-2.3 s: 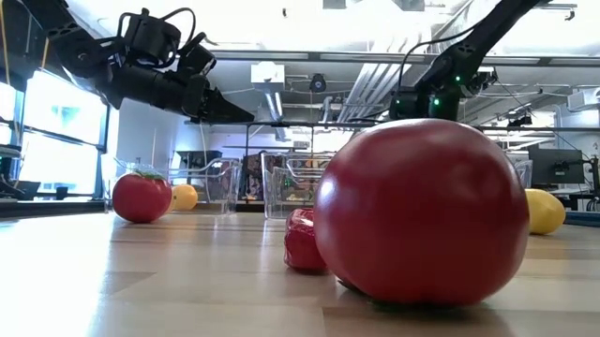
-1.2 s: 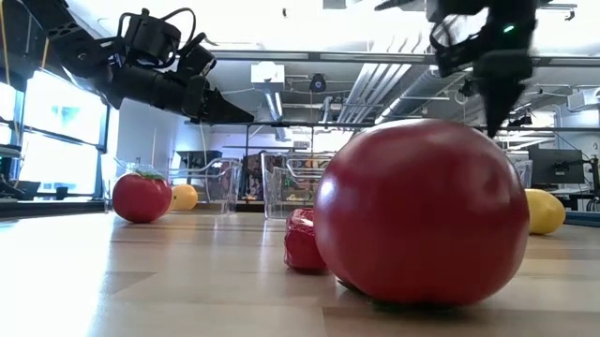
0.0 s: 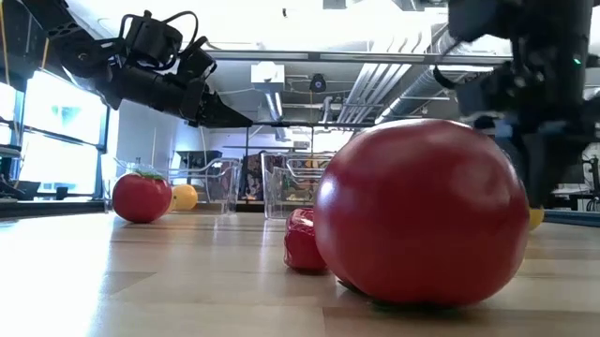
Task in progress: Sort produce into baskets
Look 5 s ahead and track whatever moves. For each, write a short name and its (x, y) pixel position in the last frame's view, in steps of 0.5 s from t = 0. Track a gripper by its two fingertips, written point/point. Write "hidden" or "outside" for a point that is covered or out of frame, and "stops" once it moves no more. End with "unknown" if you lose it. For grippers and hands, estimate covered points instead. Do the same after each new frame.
yellow lemon: (517, 211) (514, 211) (514, 211) (514, 211) hidden hidden (322, 89) (319, 80) (316, 70) (311, 68) (306, 80)
robot's left gripper: (253, 124)/(253, 124) (253, 124)/(253, 124) (253, 124)/(253, 124) (253, 124)/(253, 124) (253, 125)/(253, 125) (253, 125)/(253, 125) (259, 112)/(259, 112) (277, 80)/(274, 71) (306, 88)/(303, 72) (316, 85)/(314, 69) (310, 97)/(309, 88)
robot's right gripper: (532, 205)/(531, 205) (515, 157)/(480, 151) (548, 205)/(483, 190) (535, 222)/(476, 207) (513, 218)/(482, 210) (444, 179)/(426, 171) (321, 83)/(323, 84) (319, 58)/(321, 65) (317, 45)/(318, 54) (312, 47)/(312, 56) (315, 46)/(320, 60)

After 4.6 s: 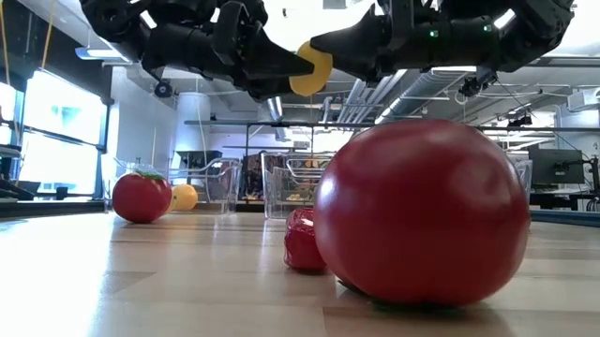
yellow lemon: (310, 68) (305, 82) (241, 105) (181, 148) hidden hidden hidden hidden hidden hidden hidden
robot's left gripper: (316, 84)/(314, 70) (308, 99)/(307, 89) (237, 114)/(242, 111) (173, 154)/(185, 152) (143, 183)/(156, 183) (139, 187)/(156, 189) (159, 163)/(173, 165) (214, 115)/(209, 109) (191, 117)/(169, 114) (163, 164)/(143, 176) (154, 178)/(144, 183)
robot's right gripper: (312, 47)/(312, 56) (319, 44)/(325, 58) (335, 56)/(339, 65) (338, 66)/(338, 66) (338, 68)/(338, 68) (338, 68)/(338, 68) (339, 70)/(339, 70) (341, 72)/(341, 72) (350, 91)/(350, 91) stops

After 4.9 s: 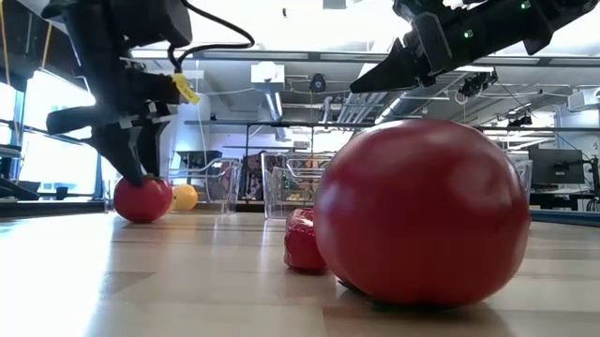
red tomato: (142, 198) (140, 197) (133, 197) (131, 197) (129, 197) (127, 198) (121, 197) (142, 182) (251, 133) (297, 157) (294, 168)
robot's left gripper: (156, 177)/(142, 184) (148, 181)/(148, 181) (181, 147)/(181, 147) (145, 157)/(135, 161) (142, 171)/(139, 171) (135, 190)/(132, 191) (132, 188)/(124, 191) (141, 174)/(136, 175) (254, 118)/(259, 116) (294, 158)/(301, 156) (297, 169)/(304, 169)

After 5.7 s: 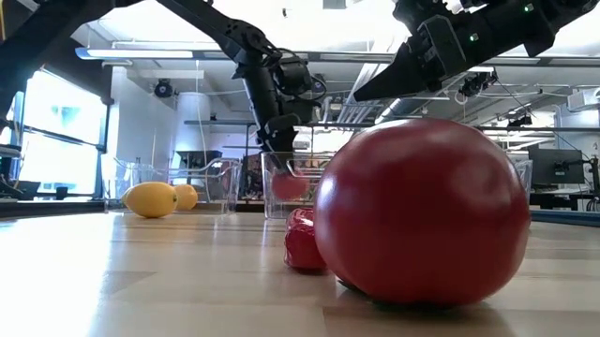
red tomato: (291, 183) (301, 192) (303, 196) (301, 196) (299, 196) (297, 196) (299, 196) (299, 196) (298, 196) stops
robot's left gripper: (285, 173)/(291, 173) (292, 164)/(298, 161) (308, 116)/(314, 112) (270, 89)/(269, 81) (253, 95)/(245, 85) (235, 109)/(227, 99) (234, 111)/(225, 101) stops
robot's right gripper: (355, 97)/(355, 97) (369, 104)/(369, 105) (388, 114)/(388, 114) (451, 158)/(451, 159) (515, 196)/(504, 188) (531, 232)/(518, 223) (469, 191)/(467, 190) (405, 142)/(408, 141) (420, 183)/(424, 183) (426, 196)/(433, 196) (425, 180)/(438, 178)

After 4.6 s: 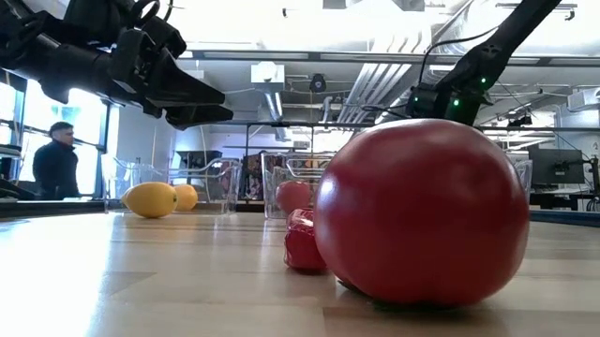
red tomato: (422, 213) (422, 213) (422, 213) (422, 213) (422, 213) (417, 212) (409, 210) (375, 156) (323, 102) (313, 141) (316, 165)
red bell pepper: (314, 240) (314, 240) (314, 240) (314, 240) (314, 240) (311, 239) (305, 239) stops
robot's left gripper: (233, 115)/(225, 99) (233, 115)/(225, 100) (233, 115)/(225, 100) (234, 116)/(228, 104) (233, 117)/(228, 104) (232, 120)/(228, 104) (230, 125)/(226, 111) (227, 134)/(222, 121) stops
robot's right gripper: (426, 200)/(434, 200) (426, 169)/(437, 168) (466, 126)/(465, 134) (467, 102)/(446, 134) (464, 89)/(426, 139) (432, 75)/(396, 135) (438, 209)/(388, 202) (399, 122)/(367, 131) (312, 109)/(316, 102) (310, 142)/(321, 146) (310, 168)/(321, 170)

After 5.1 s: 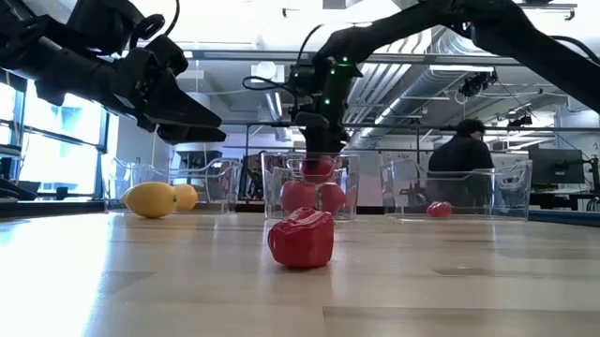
red tomato: (317, 169) (317, 182) (316, 196) stops
yellow lemon: (151, 199) (151, 199) (151, 199) (151, 199) (151, 199) (151, 199) (151, 199) (150, 199) (145, 194) (170, 161) (198, 131)
robot's left gripper: (226, 137)/(221, 124) (225, 140)/(222, 127) (224, 142)/(223, 129) (223, 148)/(221, 144) (222, 140)/(221, 138) (189, 138)/(189, 138) (166, 153)/(159, 151) (159, 183)/(144, 191) (157, 198)/(141, 205) (178, 150)/(175, 152) (207, 147)/(214, 147)
robot's right gripper: (310, 169)/(321, 172) (305, 174)/(318, 176) (319, 161)/(325, 159) (294, 137)/(294, 137) (279, 137)/(279, 137) (353, 112)/(353, 112) (379, 99)/(379, 99) stops

